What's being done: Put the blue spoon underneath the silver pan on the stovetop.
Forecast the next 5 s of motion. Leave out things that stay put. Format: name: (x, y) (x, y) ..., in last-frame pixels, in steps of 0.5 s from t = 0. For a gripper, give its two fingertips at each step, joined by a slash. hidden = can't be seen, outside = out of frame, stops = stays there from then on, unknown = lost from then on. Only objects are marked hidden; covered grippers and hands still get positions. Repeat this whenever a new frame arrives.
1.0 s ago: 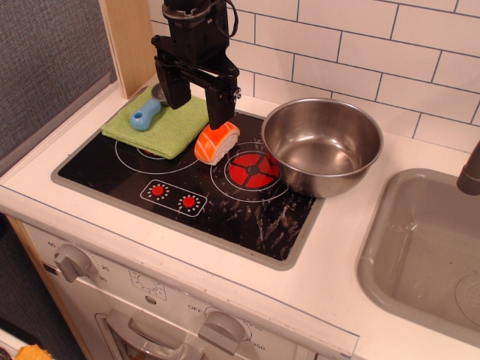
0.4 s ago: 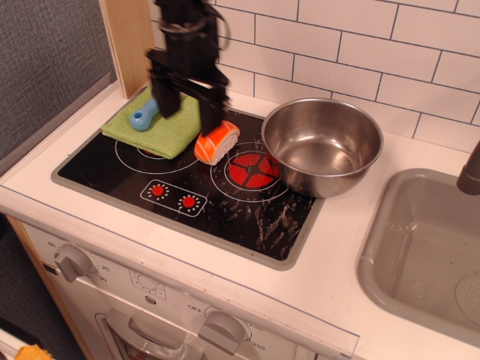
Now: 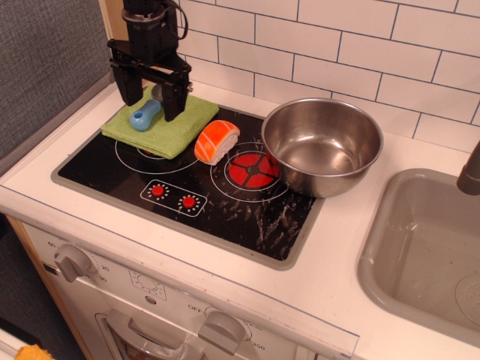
blue-handled gray spoon: (152, 106) (152, 106) (152, 107) (154, 106) (151, 117) (193, 175) (223, 208) (235, 216) (247, 225) stops
black robot gripper: (131, 103)/(171, 119) (126, 109)/(158, 122) (136, 119)/(152, 125) (136, 117)/(154, 125) (131, 129)/(151, 138) (173, 190)/(195, 202) (200, 224)/(224, 237) (201, 219)/(241, 238) (203, 214)/(258, 239) (202, 189)/(259, 214) (201, 188)/(259, 214)

